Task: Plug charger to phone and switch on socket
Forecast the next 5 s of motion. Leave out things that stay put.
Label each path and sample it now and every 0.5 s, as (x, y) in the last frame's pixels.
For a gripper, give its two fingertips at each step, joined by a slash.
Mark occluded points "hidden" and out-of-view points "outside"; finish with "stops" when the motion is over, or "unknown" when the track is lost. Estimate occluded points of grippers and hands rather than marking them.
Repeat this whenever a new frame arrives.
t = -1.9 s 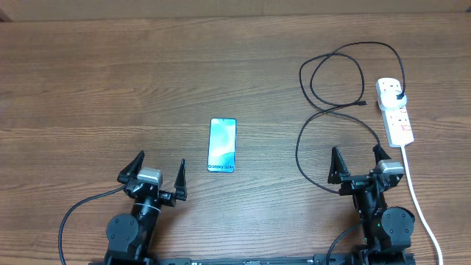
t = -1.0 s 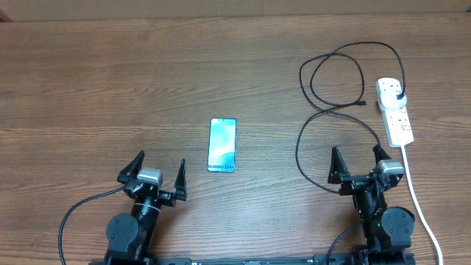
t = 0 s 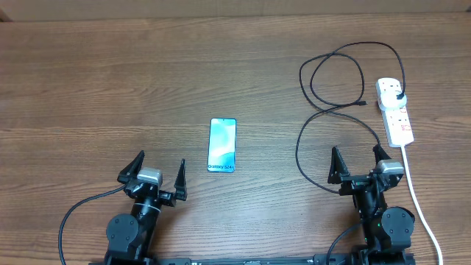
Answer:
robot's left gripper: (144, 153)/(183, 161) (144, 153)/(183, 161) (139, 149)/(179, 156) (130, 143)/(173, 151) (125, 142)/(169, 150) (141, 118)/(182, 133) (178, 99)/(212, 129) (158, 106)/(195, 112) (155, 95)/(193, 88) (190, 117)/(224, 113) (203, 128)/(236, 128)

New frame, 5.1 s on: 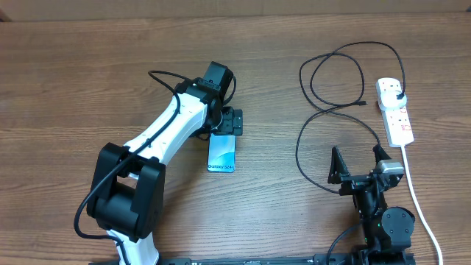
robot's left gripper: (203, 130)/(236, 129) (209, 134)/(243, 134) (206, 140)/(240, 140) (206, 142)/(239, 142) (206, 142)/(239, 143) (207, 145)/(238, 146) (207, 150)/(239, 151) (208, 148)/(238, 149) stops

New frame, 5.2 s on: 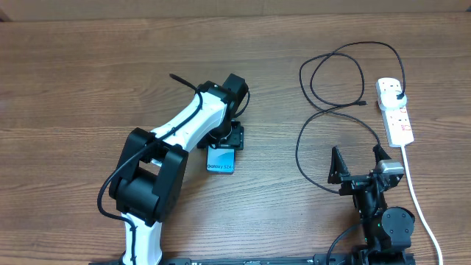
blue-screen Galaxy phone: (222, 146) (224, 134) (243, 140) (252, 142) (252, 133) (254, 124) stops
robot's left gripper: (210, 148)/(235, 149) (213, 136)/(239, 137) (234, 148)/(260, 145) (242, 150)/(267, 144) (243, 138)/(265, 128) (246, 132)/(265, 115) stops
robot's right gripper: (337, 148)/(375, 146) (337, 148)/(375, 146) (337, 148)/(375, 146) (323, 153)/(348, 148) (310, 167)/(310, 167) (306, 164)/(311, 171) (306, 150)/(326, 168) (269, 155)/(299, 163) (259, 138)/(285, 144) (247, 135)/(275, 144) (245, 130)/(263, 137)

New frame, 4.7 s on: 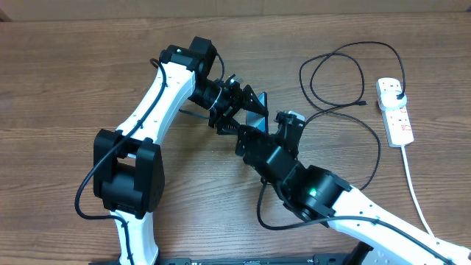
blue-screen Galaxy phone: (257, 123) (257, 123) (257, 123) (255, 123) (253, 124) (289, 122) (305, 120) (288, 111) (262, 123) (234, 139) (224, 142)
robot's left gripper: (249, 131)/(267, 113) (249, 131)/(267, 113) (249, 131)/(266, 113) (248, 130)/(265, 112) (238, 128)/(259, 103) (182, 115)/(199, 92) (120, 137)/(138, 123) (179, 150)/(182, 129) (212, 146)/(215, 116) (224, 143)/(227, 120) (225, 136)/(225, 127)
robot's right gripper: (244, 129)/(271, 139) (247, 130)/(260, 135) (250, 131)/(256, 133) (253, 132)/(254, 132) (254, 132)/(254, 133) (300, 120)/(300, 120) (302, 127)/(302, 127) (284, 122)/(284, 122) (264, 131)/(264, 131) (233, 149)/(233, 149) (222, 150)/(222, 150)

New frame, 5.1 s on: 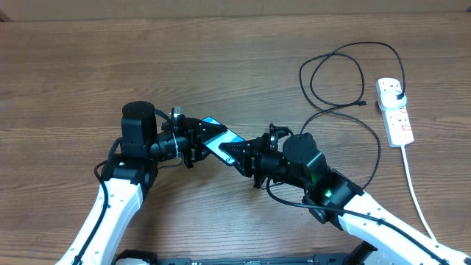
blue-screen Galaxy phone: (223, 141) (220, 144) (219, 147) (222, 152) (224, 141) (221, 135) stops
robot's left gripper: (225, 136)/(225, 128) (224, 132)/(224, 131) (218, 140)/(218, 140) (221, 147)/(221, 146) (222, 131)/(222, 131) stops
robot's right gripper: (222, 149)/(222, 149) (223, 147)/(224, 153) (233, 142)/(241, 154) (272, 133)/(288, 145) (332, 109)/(346, 129) (339, 112)/(351, 127) (338, 101)/(349, 115) (346, 99)/(353, 109) (345, 102)/(349, 108) (344, 105)/(344, 106) (349, 106)/(349, 106)

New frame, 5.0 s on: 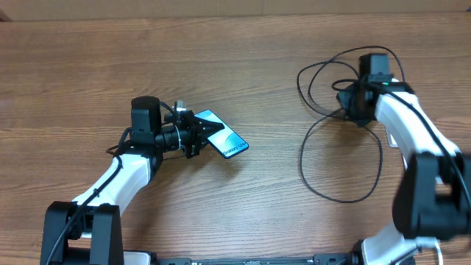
blue-screen Galaxy phone: (222, 134) (214, 129) (206, 116) (207, 114) (210, 115) (208, 113) (208, 114) (207, 114) (210, 116) (215, 118) (215, 118)
black charger cable: (346, 114) (346, 117) (341, 127) (329, 134) (320, 138) stops
robot's left gripper: (222, 128)/(222, 127) (224, 128)/(224, 127) (210, 108)/(210, 108) (217, 107)/(217, 107) (220, 107)/(220, 107) (215, 103)/(215, 103) (214, 105)/(214, 104) (215, 107)/(215, 107) (218, 109)/(218, 109) (224, 112)/(224, 111) (224, 112)/(224, 111)
robot's right gripper: (349, 106)/(349, 106) (351, 99)/(351, 99) (298, 162)/(298, 162) (255, 175)/(255, 175) (234, 184)/(234, 184) (233, 180)/(233, 180) (236, 180)/(236, 180) (229, 176)/(229, 176) (227, 179)/(227, 179) (230, 179)/(230, 179) (233, 181)/(233, 181)

